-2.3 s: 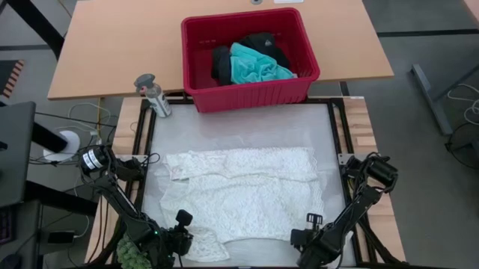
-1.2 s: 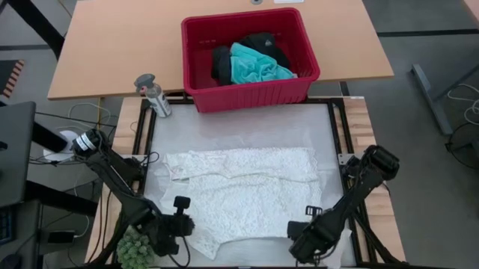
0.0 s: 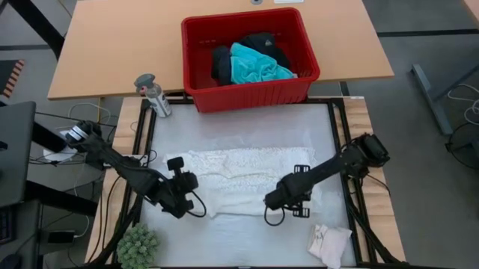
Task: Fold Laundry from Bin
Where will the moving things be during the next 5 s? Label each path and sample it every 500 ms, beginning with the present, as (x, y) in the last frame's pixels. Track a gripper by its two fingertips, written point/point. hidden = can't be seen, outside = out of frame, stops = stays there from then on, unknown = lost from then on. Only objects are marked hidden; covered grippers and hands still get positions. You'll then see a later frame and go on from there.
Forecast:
robot's left gripper: (196, 180)/(196, 180) (196, 172)/(196, 172) (190, 168)/(190, 168) (190, 170)/(190, 170) (189, 169)/(189, 169) (182, 179)/(182, 179) (180, 181)/(182, 185) (172, 174)/(178, 179) (169, 188)/(174, 192) (170, 200)/(173, 202) (170, 199)/(171, 200)
robot's right gripper: (306, 191)/(306, 191) (306, 185)/(306, 185) (306, 179)/(306, 179) (308, 184)/(307, 175) (294, 178)/(294, 167) (272, 178)/(272, 167) (253, 188)/(253, 177) (248, 190)/(248, 179) (248, 190)/(248, 179) (243, 191)/(242, 180) (224, 193)/(221, 181)

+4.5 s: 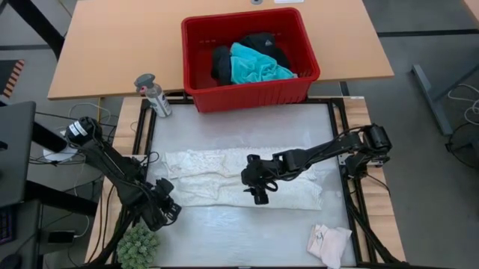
robot's left gripper: (170, 200)/(173, 202) (170, 199)/(171, 200) (171, 199)/(172, 200) (171, 200)/(172, 200) (171, 199)/(172, 200) (171, 199)/(172, 200) (172, 199)/(172, 200) (175, 200)/(175, 200) (179, 190)/(180, 190) (179, 193)/(185, 194) (178, 190)/(184, 191)
robot's right gripper: (243, 191)/(242, 180) (224, 193)/(221, 181) (215, 203)/(208, 194) (217, 202)/(211, 194) (215, 194)/(213, 190) (216, 202)/(215, 201) (220, 200)/(218, 196) (216, 202)/(214, 196) (212, 191)/(211, 189) stops

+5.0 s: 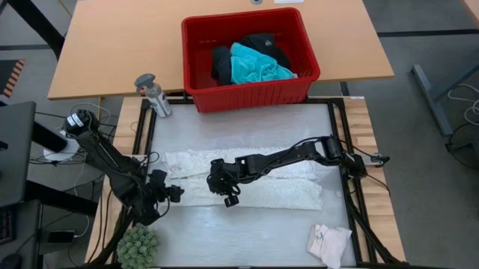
robot's left gripper: (178, 190)/(184, 191) (182, 187)/(188, 188) (190, 192)/(191, 192) (180, 196)/(180, 196) (181, 196)/(183, 196) (184, 186)/(185, 186) (190, 191)/(191, 191) (186, 195)/(188, 196) (188, 188)/(189, 189) (197, 174)/(197, 175) (212, 164)/(212, 165)
robot's right gripper: (213, 191)/(212, 187) (213, 191)/(212, 187) (213, 191)/(212, 187) (213, 193)/(212, 188) (217, 193)/(216, 189) (219, 193)/(218, 189) (219, 193)/(218, 189) (222, 193)/(220, 189) (219, 191)/(217, 186) (259, 184)/(259, 179) (299, 193)/(306, 186)

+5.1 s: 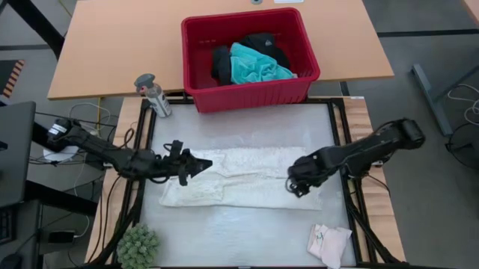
white lace shirt: (242, 179) (242, 179) (242, 179) (240, 179) (239, 179) (239, 177) (238, 176) (228, 176) (214, 177) (207, 178) (204, 177)
robot's left gripper: (213, 162)/(213, 163) (213, 158)/(214, 159) (214, 153)/(214, 154) (214, 153)/(214, 154) (227, 162)/(227, 163) (242, 170)/(242, 170) (244, 175)/(244, 176) (243, 168)/(243, 169) (227, 158)/(227, 158) (220, 160)/(220, 161) (219, 160)/(219, 160)
robot's right gripper: (302, 190)/(313, 183) (302, 179)/(316, 177) (302, 177)/(316, 174) (301, 179)/(310, 178) (303, 178)/(304, 178) (295, 175)/(296, 175) (287, 170)/(287, 170) (270, 171)/(271, 170) (240, 165)/(240, 165) (219, 169)/(220, 169) (208, 168)/(218, 162)

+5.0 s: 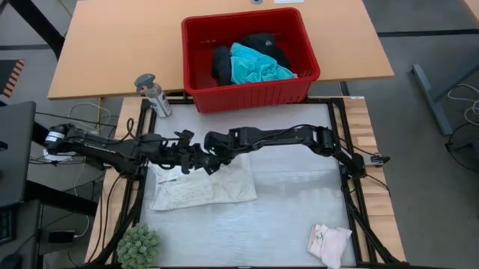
robot's left gripper: (219, 160)/(219, 160) (198, 158)/(196, 159) (193, 152)/(191, 153) stops
robot's right gripper: (208, 168)/(218, 162) (242, 151)/(250, 142) (238, 154)/(243, 148) (232, 149)/(237, 144) (231, 162)/(236, 157) (216, 150)/(221, 146) (248, 178)/(253, 172) (217, 181)/(221, 175) (225, 161)/(228, 156) (226, 175)/(229, 172) (209, 175)/(211, 171)

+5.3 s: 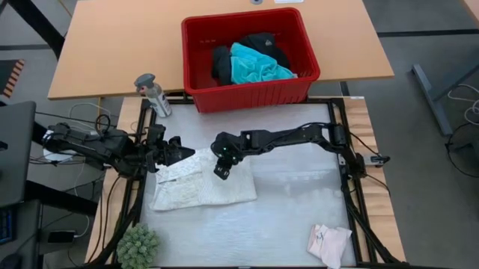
robot's left gripper: (194, 152)/(193, 153) (195, 150)/(194, 151) (196, 147)/(195, 148) (196, 148)/(195, 149) (197, 148)/(196, 148) (198, 147)/(198, 148) (214, 160)/(215, 161) (218, 171)/(219, 172) (215, 173)/(216, 174) stops
robot's right gripper: (215, 169)/(217, 165) (228, 170)/(230, 165) (216, 152)/(218, 148) (234, 157)/(235, 153) (220, 161)/(221, 157) (209, 142)/(212, 139) (227, 142)/(229, 138) (255, 121)/(258, 117) (260, 155)/(264, 151) (247, 166)/(256, 164) (241, 170)/(249, 168)

